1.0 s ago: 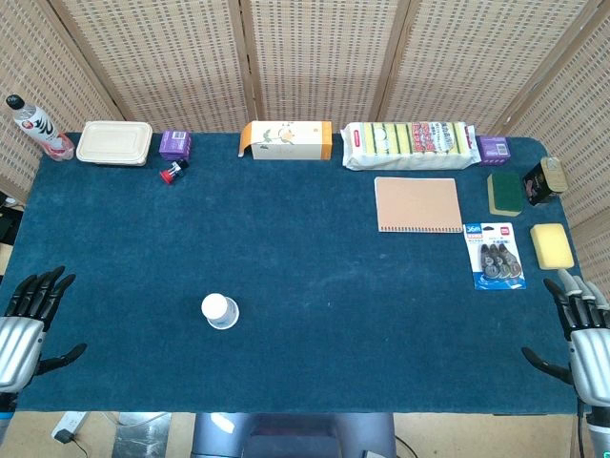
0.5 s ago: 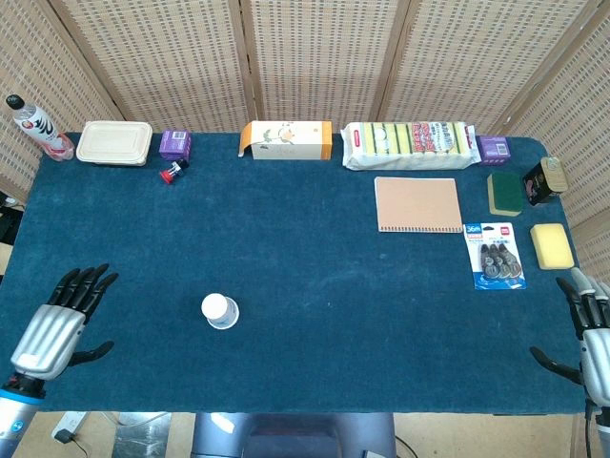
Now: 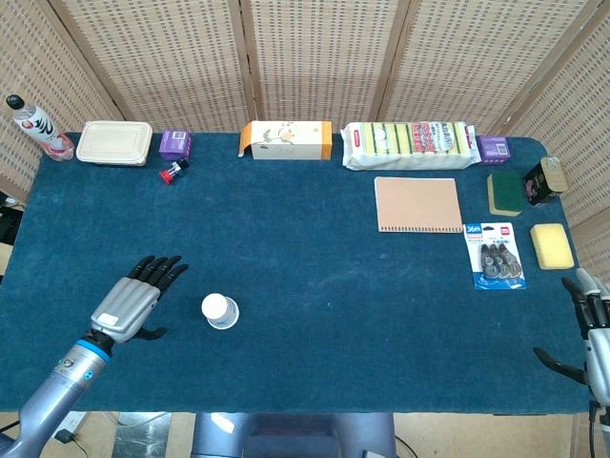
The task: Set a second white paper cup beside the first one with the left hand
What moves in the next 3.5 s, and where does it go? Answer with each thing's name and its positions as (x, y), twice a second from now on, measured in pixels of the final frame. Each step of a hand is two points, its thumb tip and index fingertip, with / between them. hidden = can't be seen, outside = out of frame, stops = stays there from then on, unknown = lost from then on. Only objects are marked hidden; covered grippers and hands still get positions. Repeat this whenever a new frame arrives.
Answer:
white paper cup: (220, 311) (220, 311) (220, 311) (221, 311) (212, 306) (191, 295) (181, 301) (193, 304)
left robot hand: (166, 330)/(187, 266) (190, 327)/(210, 277) (201, 324)/(219, 284) (206, 321)/(221, 287) (196, 318)/(211, 284) (173, 310)/(184, 277) (165, 312)/(175, 282) (178, 315)/(189, 286)

